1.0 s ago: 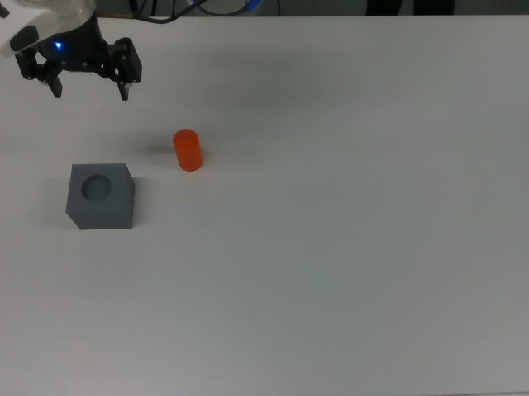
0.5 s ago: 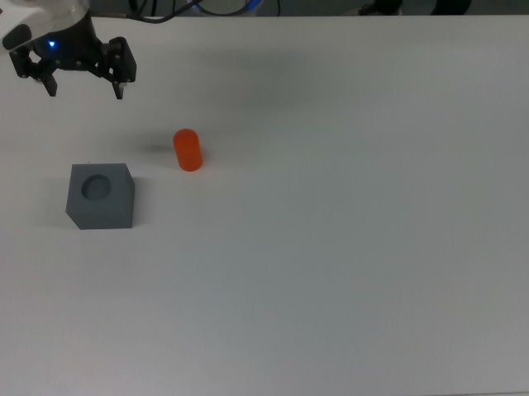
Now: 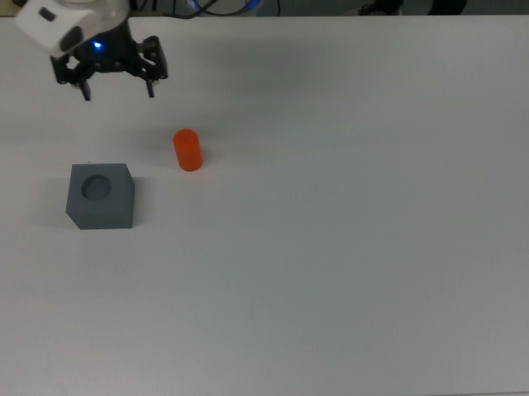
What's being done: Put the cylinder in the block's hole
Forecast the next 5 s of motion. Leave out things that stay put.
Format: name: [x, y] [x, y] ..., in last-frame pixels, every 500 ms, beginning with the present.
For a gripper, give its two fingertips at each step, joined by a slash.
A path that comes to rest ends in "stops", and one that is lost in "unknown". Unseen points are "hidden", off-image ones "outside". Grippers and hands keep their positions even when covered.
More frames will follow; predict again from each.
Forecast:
orange cylinder: [188, 150] [188, 150] [188, 150] [193, 152] [127, 155] [91, 165] [90, 171] [91, 176] stops
gripper: [91, 97]/[149, 94] [148, 113]/[198, 103] [168, 144]/[212, 132] [179, 148]/[204, 142] [112, 151]/[143, 148] [70, 154]/[101, 154] [73, 161]/[103, 161] [51, 144]/[109, 143] [42, 116]/[104, 114] [48, 109]/[108, 107] [52, 109]/[112, 107]

